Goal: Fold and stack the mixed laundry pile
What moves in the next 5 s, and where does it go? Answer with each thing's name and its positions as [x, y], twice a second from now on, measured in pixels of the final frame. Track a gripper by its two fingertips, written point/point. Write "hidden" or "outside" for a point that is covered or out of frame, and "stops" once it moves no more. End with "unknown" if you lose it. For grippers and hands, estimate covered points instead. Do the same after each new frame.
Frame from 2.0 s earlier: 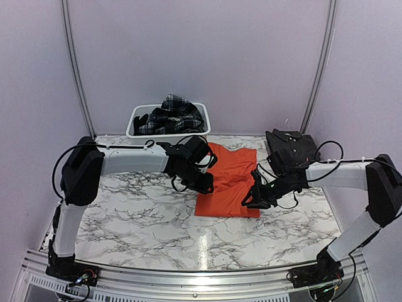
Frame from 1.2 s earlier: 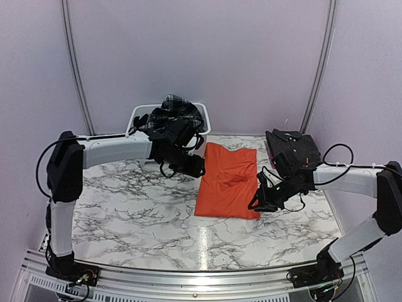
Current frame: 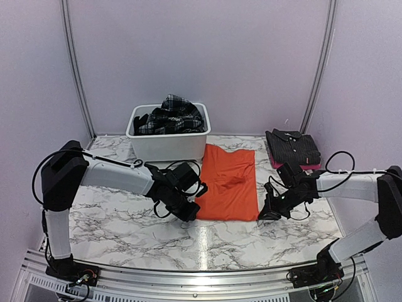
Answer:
orange t-shirt: [227, 185] [225, 188] [227, 197] [228, 204] [229, 200] [230, 196] [225, 199] [207, 215] [200, 217] [202, 207] [199, 199]
robot's left gripper: [194, 219]/[194, 219] [191, 222]/[191, 222] [192, 223]/[192, 223] [189, 248]/[189, 248] [195, 250]/[195, 250] [198, 190]/[198, 190] [202, 197]/[202, 197] [164, 224]/[164, 224] [163, 213]/[163, 213] [166, 192]/[166, 192] [163, 186]/[163, 186]
robot's right gripper: [259, 217]/[259, 217] [256, 221]/[262, 223] [254, 222]/[254, 222] [264, 242]/[264, 242] [266, 243]/[266, 243] [265, 195]/[265, 195] [253, 195]/[253, 195] [233, 220]/[233, 220] [232, 210]/[232, 210] [230, 183]/[230, 183] [218, 170]/[218, 170]

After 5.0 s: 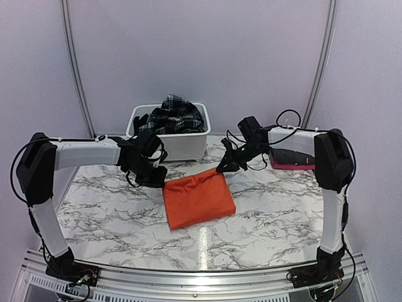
orange t-shirt: [199, 199] [200, 198] [199, 198] [196, 203] [193, 210] [192, 216] [190, 216] [187, 215] [188, 214] [193, 209] [193, 210]
robot's left gripper: [163, 186]/[163, 186] [158, 182]/[167, 182] [164, 173]/[178, 172] [174, 185]/[182, 183] [156, 193]/[175, 189] [176, 187]/[191, 182] [177, 190]/[190, 184] [167, 184]/[182, 178] [170, 228]/[184, 223] [179, 190]/[198, 200] [220, 213]/[227, 226]
robot's right gripper: [218, 170]/[218, 170] [221, 170]/[226, 173] [222, 160]/[227, 163] [210, 185]/[214, 188] [211, 206]/[217, 209] [205, 195]/[211, 199] [215, 186]/[220, 190] [205, 182]/[212, 186] [202, 227]/[208, 233] [217, 198]/[223, 204] [244, 195]/[250, 203]

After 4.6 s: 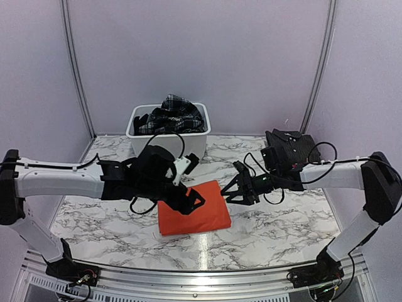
orange t-shirt: [193, 209] [193, 210] [193, 211] [197, 212] [199, 214] [236, 205] [268, 196] [251, 198] [234, 200] [220, 203] [216, 209]
robot's left gripper: [185, 190]/[204, 203] [222, 215]/[227, 227] [226, 227]/[227, 228] [229, 221]/[229, 222] [227, 221]/[229, 226] [204, 194]/[222, 214] [177, 191]/[198, 210] [154, 182]/[178, 198] [136, 182]/[161, 190] [178, 195]/[198, 198] [179, 224]/[189, 224]
robot's right gripper: [222, 193]/[228, 200] [245, 196]/[251, 204] [238, 203]/[248, 216] [219, 205]/[228, 220] [216, 210]/[217, 211] [244, 208]/[245, 208] [296, 174]/[296, 174] [264, 178]/[264, 178] [180, 188]/[194, 187] [223, 201]/[231, 202] [210, 226]/[217, 226]

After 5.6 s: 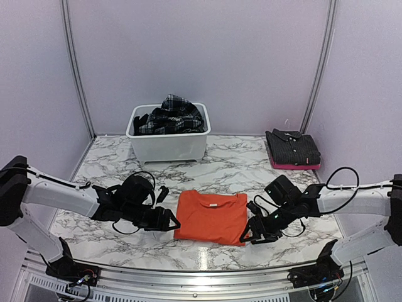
orange t-shirt: [211, 218] [210, 219] [209, 219] [209, 217] [205, 211] [204, 210] [204, 210] [206, 210] [208, 210] [208, 211] [211, 210]
robot's left gripper: [167, 226]/[180, 226] [177, 234]/[177, 234] [166, 212]/[176, 212] [179, 196]/[184, 196] [170, 190]/[174, 190] [199, 189]/[209, 199] [231, 222]/[235, 233] [232, 229]/[232, 229] [237, 218]/[237, 218] [236, 219]/[237, 219] [218, 194]/[235, 214]
robot's right gripper: [240, 239]/[251, 241] [244, 244]/[244, 244] [246, 212]/[254, 214] [240, 195]/[245, 197] [233, 185]/[239, 186] [247, 175]/[257, 178] [254, 201]/[263, 207] [250, 209]/[262, 223] [236, 203]/[245, 219] [223, 203]/[228, 212] [227, 205]/[227, 205]

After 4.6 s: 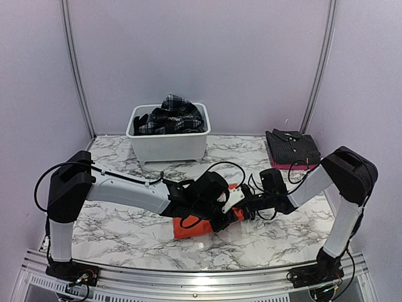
orange t-shirt: [208, 211] [212, 210] [238, 178] [247, 158] [267, 140] [270, 131] [284, 137] [295, 144] stops
robot's left gripper: [236, 219]/[236, 220] [213, 190]/[232, 210] [192, 194]/[214, 209] [191, 195]/[213, 209] [190, 194]/[212, 209] [187, 198]/[208, 213] [188, 197]/[209, 212] [188, 196]/[209, 212] [189, 194]/[210, 209] stops
robot's right gripper: [223, 205]/[226, 212] [229, 203]/[229, 203] [249, 166]/[250, 166] [258, 143]/[258, 143] [271, 125]/[271, 125] [277, 117]/[277, 117] [297, 122]/[297, 122] [308, 133]/[315, 135] [311, 128]/[321, 131] [309, 140]/[317, 145] [309, 140]/[315, 147]

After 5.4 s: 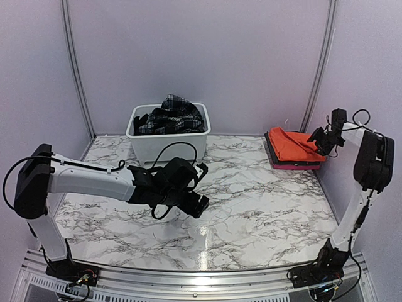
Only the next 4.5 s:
robot's left gripper: [186, 191]/[207, 205] [185, 191]/[207, 205] [185, 190]/[206, 204] [185, 189]/[206, 203] [185, 189]/[206, 203] [182, 187]/[204, 199] [180, 185]/[202, 196] [173, 172]/[198, 181] [169, 168]/[195, 175] [142, 139]/[168, 135]
robot's right gripper: [308, 141]/[315, 150] [308, 148]/[315, 157] [311, 142]/[315, 148] [308, 144]/[312, 150] [310, 132]/[310, 132] [306, 125]/[308, 128] [308, 117]/[313, 124] [297, 133]/[302, 139] [293, 130]/[297, 135] [296, 107]/[307, 120]

